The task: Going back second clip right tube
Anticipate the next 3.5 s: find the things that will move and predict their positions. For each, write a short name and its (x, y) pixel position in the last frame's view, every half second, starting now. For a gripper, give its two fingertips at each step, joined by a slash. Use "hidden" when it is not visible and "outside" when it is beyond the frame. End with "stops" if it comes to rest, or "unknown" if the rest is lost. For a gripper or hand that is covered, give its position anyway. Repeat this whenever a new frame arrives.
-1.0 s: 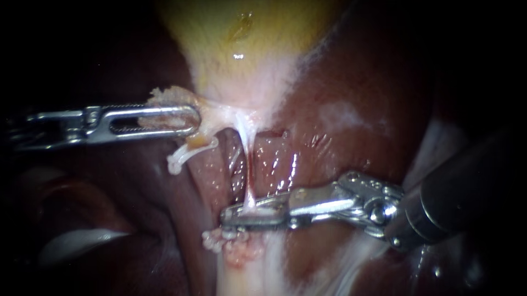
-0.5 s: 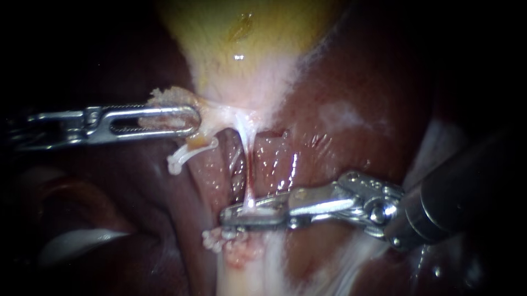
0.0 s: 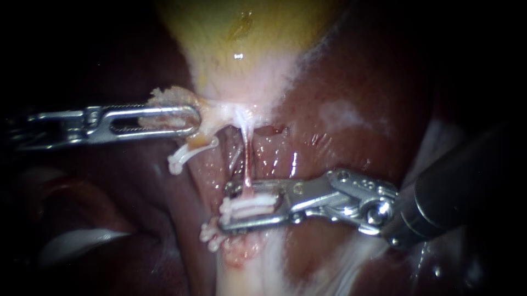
yellow gallbladder with pale neck: (245, 49) (245, 50) (245, 50) (245, 51) (245, 51) (245, 51) (250, 52) (254, 53)
white surgical clip: (249, 202) (252, 200) (255, 196) (255, 194) (254, 194) (254, 194) (261, 193) (262, 193)
left gripper: (200, 121)/(198, 117) (201, 122)/(198, 118) (201, 123)/(198, 118) (201, 123)/(198, 118) (201, 123)/(198, 118) (201, 123)/(198, 118) (226, 126)/(223, 122) (243, 129)/(240, 124)
right gripper: (227, 187)/(221, 228) (231, 185)/(225, 229) (244, 176)/(238, 221) (260, 169)/(256, 213) (287, 160)/(289, 205) (320, 144)/(324, 196) stops

